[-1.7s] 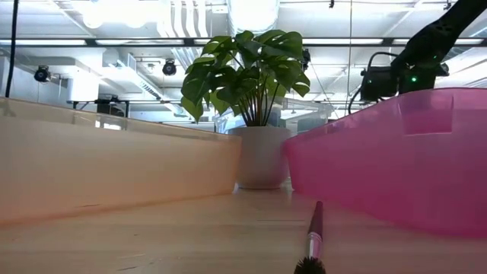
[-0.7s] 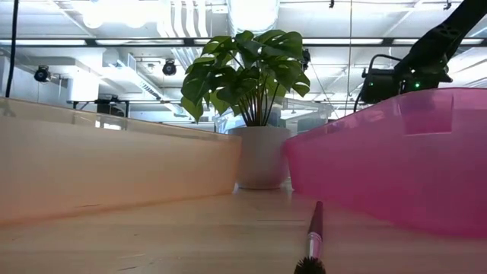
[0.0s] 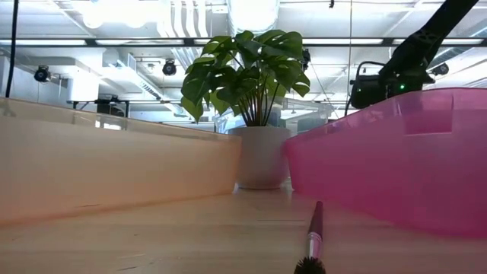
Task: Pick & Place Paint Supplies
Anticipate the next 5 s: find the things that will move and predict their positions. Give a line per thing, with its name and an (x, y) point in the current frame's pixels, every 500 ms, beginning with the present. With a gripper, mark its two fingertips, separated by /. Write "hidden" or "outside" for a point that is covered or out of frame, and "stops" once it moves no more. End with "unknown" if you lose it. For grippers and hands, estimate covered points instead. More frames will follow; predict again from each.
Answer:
pink-handled scissors: hidden hidden hidden hidden hidden hidden (396, 44) (390, 82) (392, 75) hidden hidden
robot's right gripper: (385, 187)/(403, 192) (393, 190)/(406, 193) (403, 191)/(404, 191) (398, 172)/(398, 172) (375, 118)/(375, 118) (366, 69)/(366, 69) (372, 62)/(372, 62) (356, 104)/(356, 104) (355, 96)/(355, 96) (357, 92)/(357, 92) (368, 89)/(362, 103)

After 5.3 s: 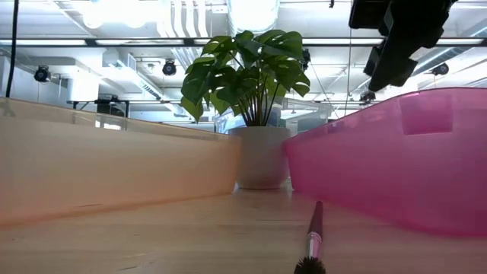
robot's right gripper: (375, 81)/(369, 96) (365, 72)/(360, 74) (357, 105)/(355, 104) (339, 121)/(350, 125) (340, 153)/(351, 157) (335, 168)/(345, 173) (333, 181)/(344, 186) (336, 182)/(347, 187) (333, 180)/(342, 184) (335, 184)/(344, 189) (339, 190)/(342, 191)

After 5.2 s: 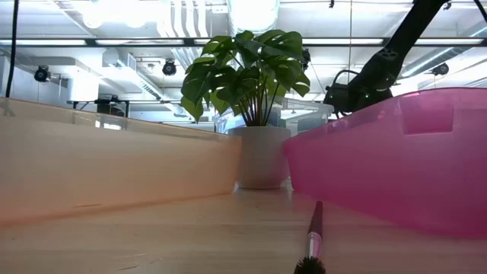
orange-handled paintbrush: hidden hidden hidden hidden hidden hidden hidden hidden hidden (65, 25) (48, 95)
robot's left gripper: outside outside outside outside outside outside outside outside outside (108, 43)/(109, 38) (66, 121)/(67, 118)
robot's right gripper: (340, 189)/(340, 189) (335, 158)/(335, 158) (315, 96)/(315, 96) (309, 24)/(309, 24) outside outside outside outside outside outside outside

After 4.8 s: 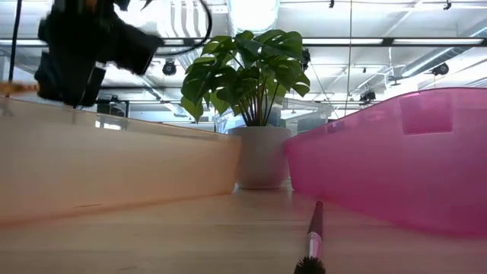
orange-handled paintbrush: (42, 90) (62, 106) hidden hidden hidden hidden hidden hidden hidden hidden hidden
robot's left gripper: (73, 103)/(74, 100) (74, 130)/(76, 128) (74, 136)/(75, 134) (61, 151)/(63, 149) (60, 153)/(64, 147) (104, 92)/(107, 82) outside outside outside stops
robot's right gripper: outside outside outside outside outside outside (338, 22)/(347, 37) (383, 81)/(371, 82) (352, 106)/(366, 121) (346, 141)/(362, 157) (332, 159)/(344, 172)

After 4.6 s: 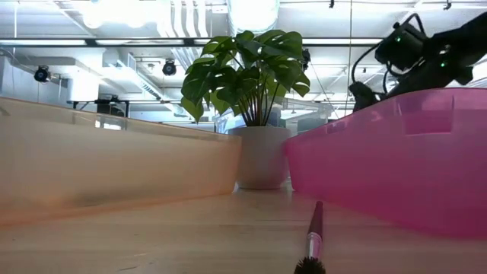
robot's right gripper: (342, 141)/(356, 157) (332, 164)/(344, 177) (314, 175)/(328, 185) (315, 179)/(331, 189) (330, 189)/(347, 197) (334, 192)/(349, 198) (332, 188)/(339, 192) (331, 189)/(333, 191) (324, 186)/(326, 188) (322, 177)/(325, 178) (312, 172)/(314, 174)

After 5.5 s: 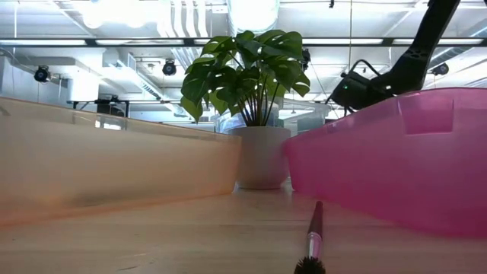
robot's right gripper: (322, 185)/(324, 186) (355, 177)/(358, 179) (347, 140)/(350, 143) (364, 125)/(364, 128) (355, 147)/(358, 150) (349, 160)/(349, 158) (337, 171)/(334, 168) (330, 180)/(326, 178) (337, 188)/(330, 188) (343, 196)/(340, 196) (355, 192)/(355, 192)

